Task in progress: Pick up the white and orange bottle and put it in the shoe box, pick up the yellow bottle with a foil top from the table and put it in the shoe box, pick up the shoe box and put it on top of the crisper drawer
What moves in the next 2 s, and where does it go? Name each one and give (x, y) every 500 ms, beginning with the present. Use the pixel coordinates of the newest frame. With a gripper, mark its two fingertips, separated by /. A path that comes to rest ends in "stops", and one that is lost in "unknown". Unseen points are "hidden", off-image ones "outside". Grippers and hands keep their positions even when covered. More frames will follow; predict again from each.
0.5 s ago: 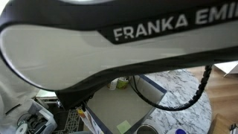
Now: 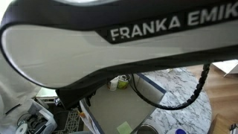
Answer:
gripper: (89, 104)/(82, 109) (93, 90)/(75, 103) (98, 69)/(79, 81) (111, 52)/(101, 60) (132, 43)/(125, 48)

